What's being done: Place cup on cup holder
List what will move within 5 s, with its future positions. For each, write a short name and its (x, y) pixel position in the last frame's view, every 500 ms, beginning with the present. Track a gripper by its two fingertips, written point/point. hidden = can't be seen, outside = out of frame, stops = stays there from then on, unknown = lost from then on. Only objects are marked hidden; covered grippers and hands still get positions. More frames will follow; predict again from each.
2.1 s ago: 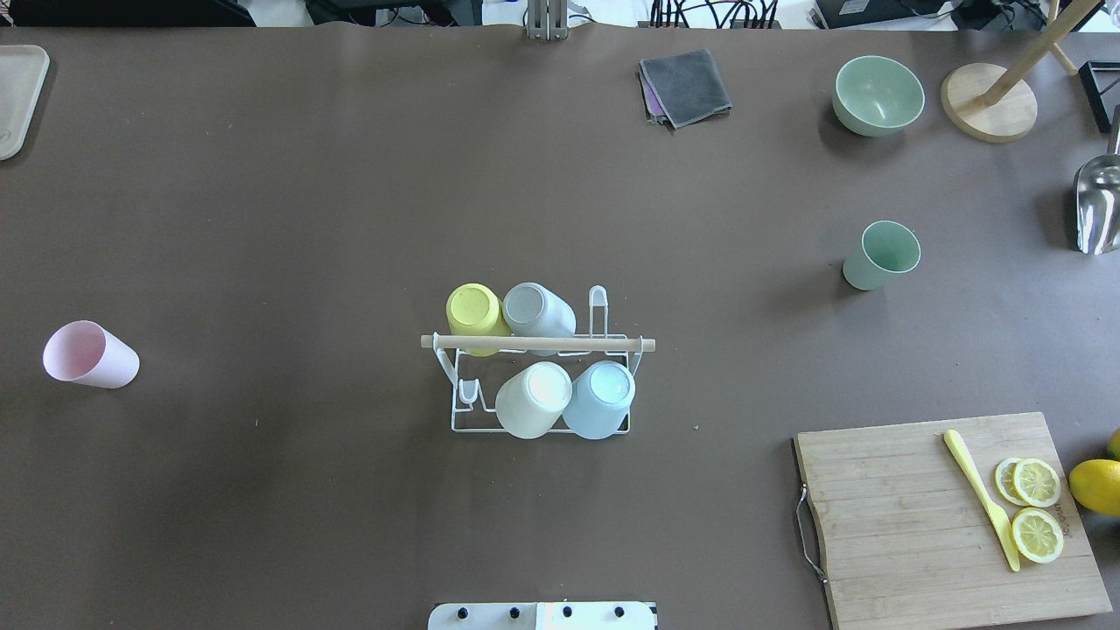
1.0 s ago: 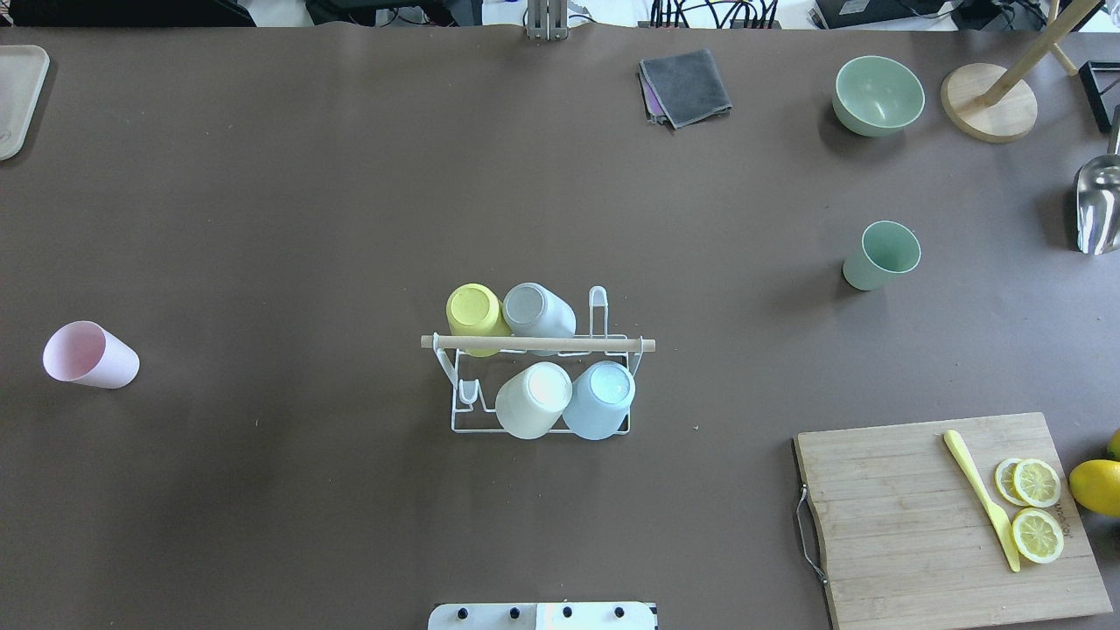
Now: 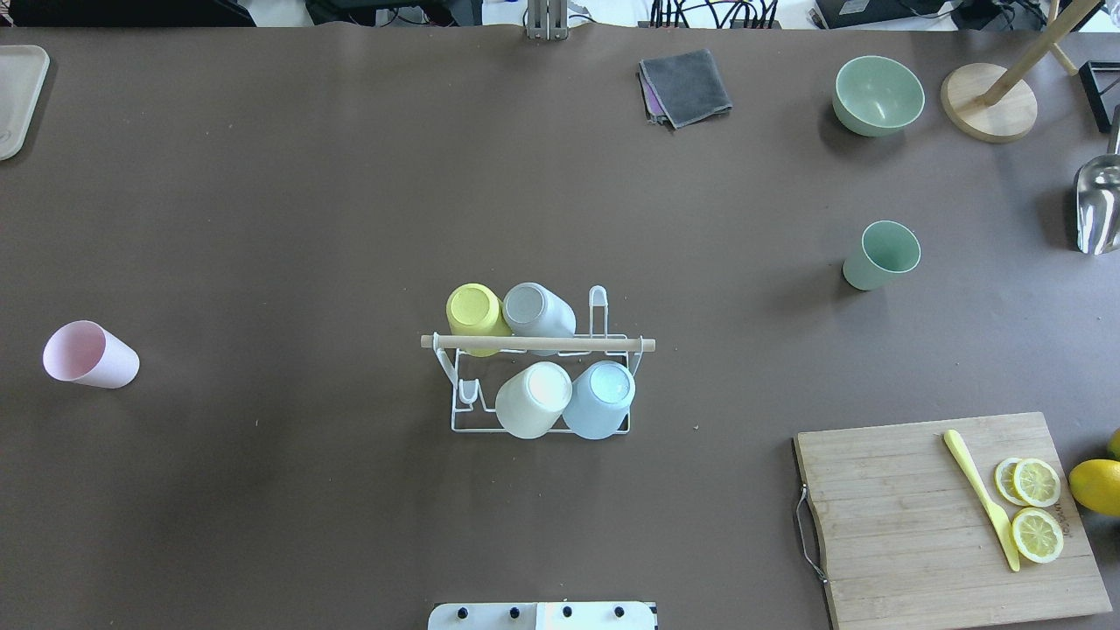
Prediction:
robot's left gripper: outside outside outside outside outside outside outside outside outside/(24, 218) (14, 240)/(82, 255) (47, 275)/(111, 290)
robot's right gripper: outside (1079, 289)/outside (974, 256)/(1034, 226) (896, 253)/(951, 213) (849, 245)/(889, 192) (828, 234)/(847, 175) (834, 247)/(838, 189) (853, 255)/(850, 198) (863, 256)/(856, 199) (856, 256)/(849, 200) (852, 265)/(848, 209)

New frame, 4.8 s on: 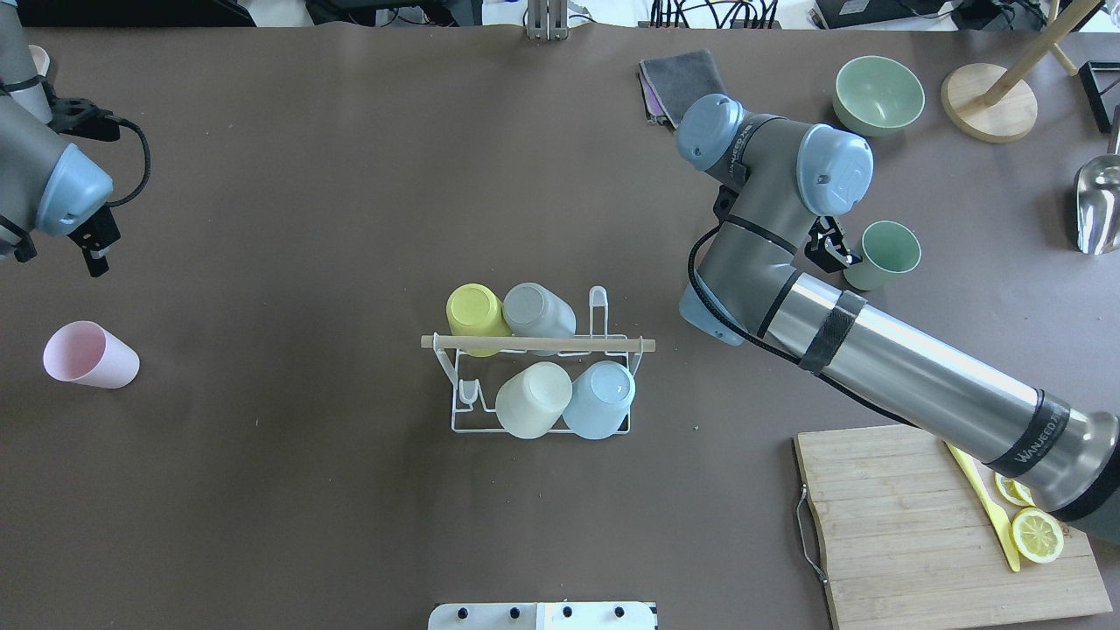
pink cup: (91, 355) (91, 355) (91, 355) (91, 355) (91, 355) (91, 355) (91, 355) (91, 355) (88, 356) (78, 355) (55, 324)
green cup: (882, 256) (882, 256) (882, 256) (882, 256) (885, 259) (890, 260) (893, 261) (897, 260) (905, 260) (921, 252) (940, 231)
robot's left gripper: (31, 258)/(97, 273) (70, 295)/(132, 310) (90, 319)/(148, 336) (94, 329)/(150, 347) (87, 336)/(144, 352) (87, 338)/(145, 353) (82, 345)/(142, 361) (81, 352)/(140, 368) (86, 358)/(135, 371) (78, 359)/(122, 372) (62, 328)/(101, 345)
robot's right gripper: (853, 261)/(848, 205) (853, 270)/(850, 215) (869, 283)/(866, 228) (874, 294)/(870, 239) (879, 300)/(874, 245) (883, 302)/(877, 248) (888, 304)/(882, 249) (892, 304)/(885, 249) (899, 305)/(892, 251) (912, 291)/(906, 251) (947, 246)/(936, 207)

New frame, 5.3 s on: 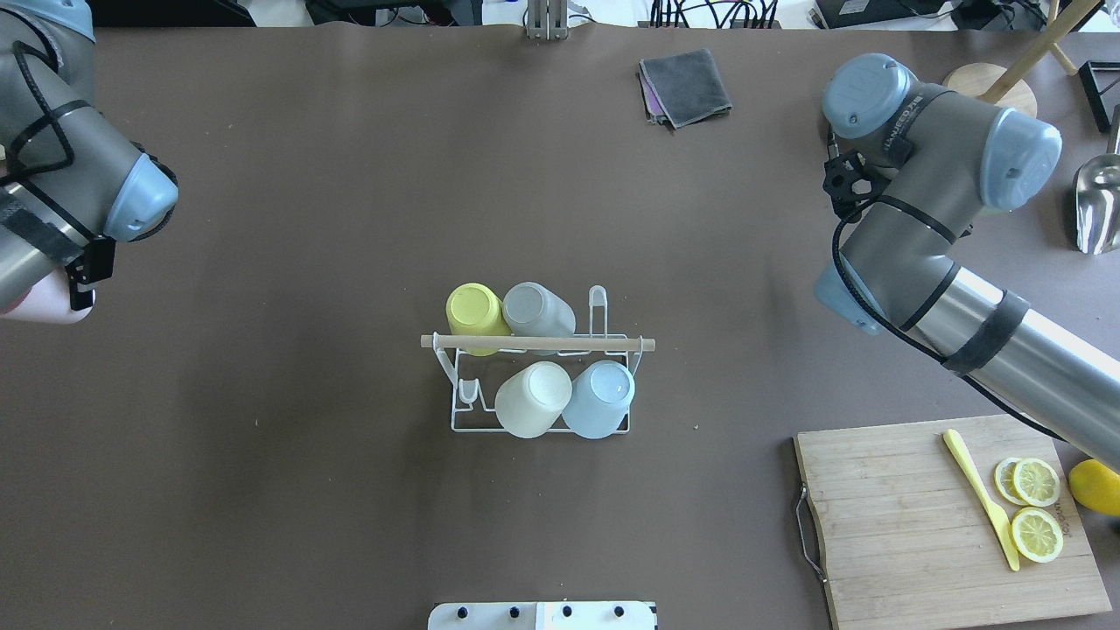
pink cup: (37, 289) (34, 263) (84, 240) (140, 217) (188, 193) (249, 154) (342, 119) (415, 148) (448, 232) (431, 308) (442, 328)
green cup: hidden hidden hidden hidden (785, 167) (695, 204) (606, 258) (586, 265) (583, 261) (588, 265) (590, 270)
robot's left gripper: (42, 289)/(81, 308) (44, 253)/(83, 275) (74, 233)/(112, 260) (143, 210)/(180, 238) (210, 160)/(247, 190) (261, 114)/(300, 146) (341, 75)/(384, 107) (412, 104)/(457, 138) (446, 210)/(492, 250) (421, 271)/(464, 316) (426, 285)/(466, 329)
robot's right gripper: (960, 228)/(948, 186) (945, 214)/(938, 169) (887, 201)/(892, 157) (805, 189)/(816, 147) (710, 178)/(732, 140) (613, 207)/(643, 172) (551, 272)/(585, 233) (531, 264)/(566, 221) (538, 265)/(572, 223) (544, 266)/(577, 225) (545, 272)/(578, 230)

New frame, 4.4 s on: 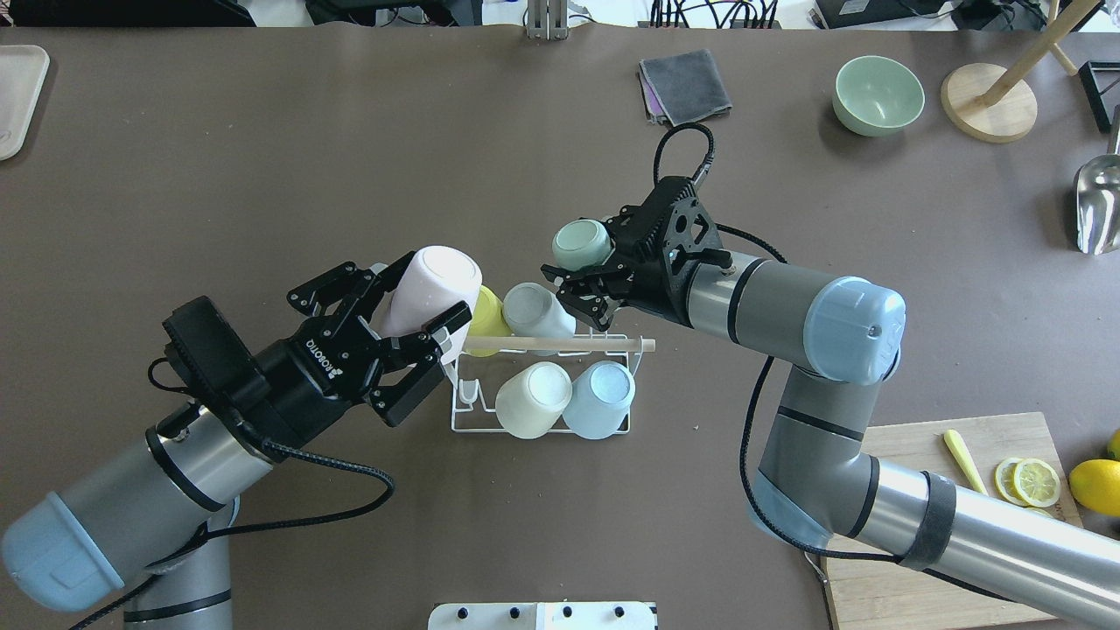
pink cup: (429, 303) (440, 323) (451, 343) (460, 360) (461, 368) (465, 369) (467, 372) (468, 382) (468, 395) (469, 407) (467, 409)
green cup: (588, 264) (590, 269) (592, 274) (599, 287) (599, 310) stops
robot's left gripper: (423, 260)/(466, 305) (422, 283)/(463, 327) (445, 303)/(486, 344) (454, 326)/(493, 367) (453, 330)/(491, 371) (459, 331)/(497, 372) (459, 335)/(497, 375) (458, 337)/(495, 377) (450, 333)/(495, 383) (436, 315)/(491, 375) (438, 251)/(499, 313)
robot's right gripper: (543, 267)/(576, 225) (546, 270)/(578, 228) (548, 278)/(580, 236) (552, 287)/(585, 244) (549, 300)/(593, 244) (548, 301)/(592, 246) (538, 300)/(587, 246) (563, 288)/(617, 235) (619, 258)/(678, 212) (745, 209)/(807, 174) (880, 205)/(947, 184)

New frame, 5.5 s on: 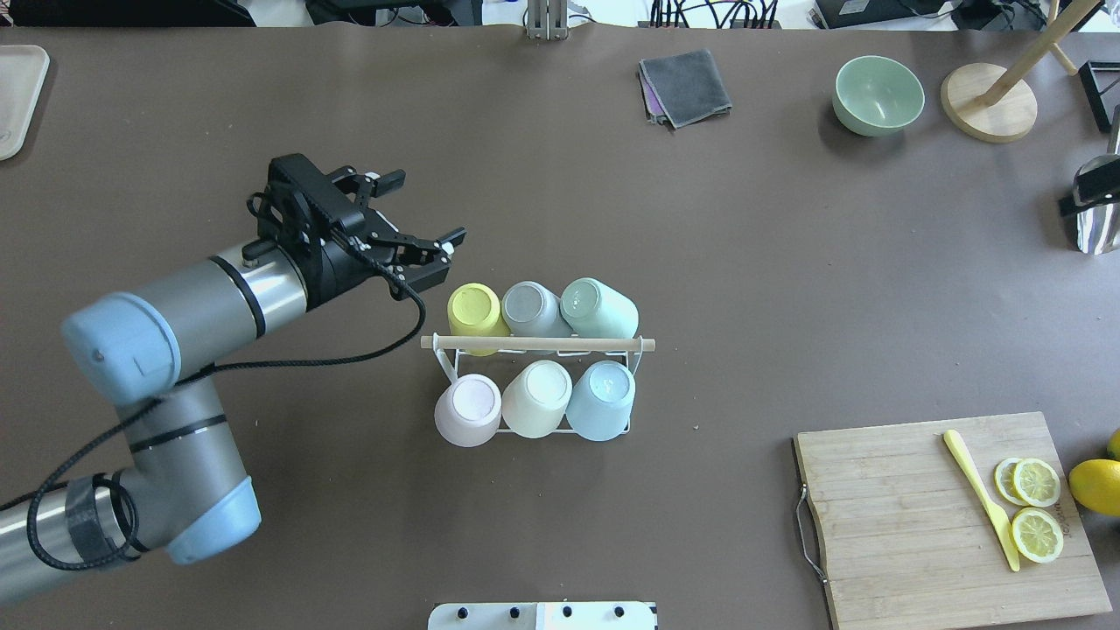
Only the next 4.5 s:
robot's left gripper: (408, 183)/(463, 236) (334, 145)/(387, 193) (297, 165)/(352, 209) (209, 153)/(271, 188) (161, 156)/(225, 187) (99, 148)/(164, 172) (14, 167)/(80, 180) outside outside outside
robot's right gripper: (1058, 212)/outside outside outside outside outside stops

